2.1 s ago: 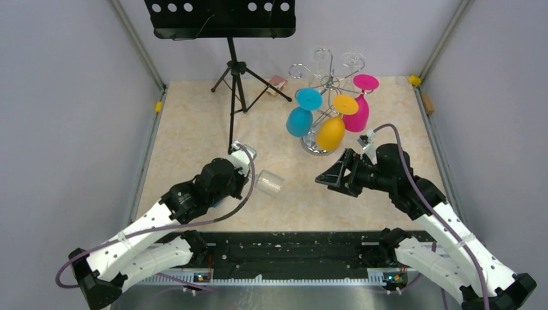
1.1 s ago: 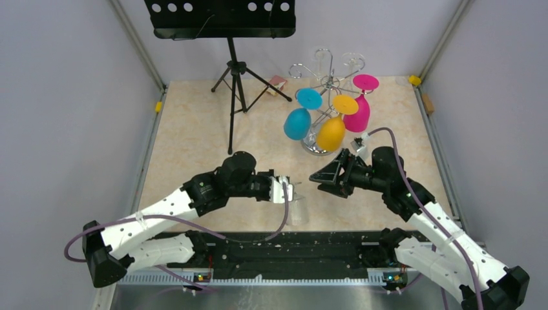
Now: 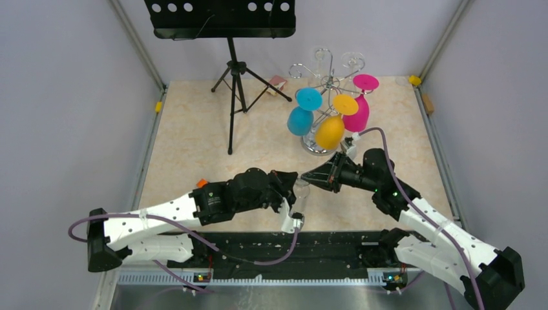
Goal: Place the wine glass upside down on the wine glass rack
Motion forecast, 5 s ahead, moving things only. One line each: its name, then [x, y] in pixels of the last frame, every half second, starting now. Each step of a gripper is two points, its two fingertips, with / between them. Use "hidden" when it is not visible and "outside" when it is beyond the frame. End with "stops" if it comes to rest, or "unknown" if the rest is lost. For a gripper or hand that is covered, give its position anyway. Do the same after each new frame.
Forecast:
clear wine glass: [301, 194] [302, 198] [310, 202] [314, 203] [312, 200] [309, 197] [305, 193] [299, 190] [289, 187] [280, 184] [263, 165]
robot's left gripper: [297, 176]/[297, 177] [297, 166]/[293, 190] [284, 180]/[293, 209] [277, 188]/[295, 207] [276, 186]/[292, 182] [287, 194]/[293, 184] [296, 191]/[299, 186] [299, 185]/[299, 185] [298, 186]/[298, 186] [285, 179]/[285, 179] [256, 165]/[256, 165]
robot's right gripper: [303, 177]/[303, 177] [304, 183]/[304, 183] [310, 191]/[311, 191] [313, 191]/[313, 191] [313, 190]/[313, 190] [310, 185]/[310, 185] [306, 184]/[306, 184] [304, 180]/[305, 180] [302, 176]/[309, 181] [304, 177]/[313, 182] [304, 177]/[315, 183]

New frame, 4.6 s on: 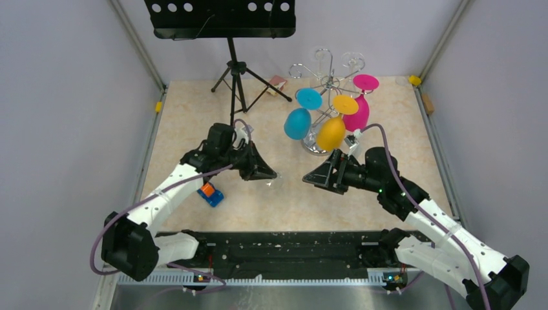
clear wine glass: [272, 180] [259, 159] [256, 133] [268, 104] [276, 91] [281, 89] [289, 87] [298, 85] [303, 82] [304, 78] [302, 76]
robot's left gripper: [276, 174]/[276, 174] [253, 158]/[253, 158] [259, 125]/[259, 125] [268, 88]/[268, 88] [270, 77]/[270, 77] [277, 78]/[277, 78] [287, 77]/[287, 77] [295, 76]/[295, 76] [301, 74]/[301, 74] [302, 68]/[302, 68] [300, 63]/[300, 63]

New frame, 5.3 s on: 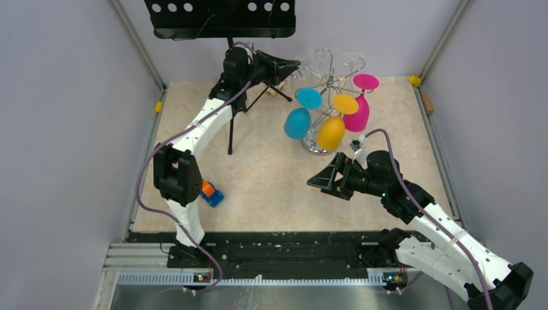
robot's left gripper: [298, 62]/[298, 62] [289, 63]/[289, 63] [288, 67]/[288, 67] [290, 69]/[290, 69] [289, 74]/[290, 68] [281, 76]/[283, 57] [239, 87]/[247, 71] [209, 144]/[229, 135] [199, 154]/[220, 145] [191, 152]/[215, 148] [185, 152]/[208, 149]
robot's right gripper: [309, 181]/[320, 189] [309, 181]/[321, 189] [309, 181]/[321, 189] [308, 181]/[320, 189] [308, 181]/[320, 189] [308, 181]/[320, 189] [309, 184]/[322, 192] [312, 184]/[327, 192] [334, 170]/[356, 176] [352, 162]/[379, 160] [372, 166]/[398, 170]

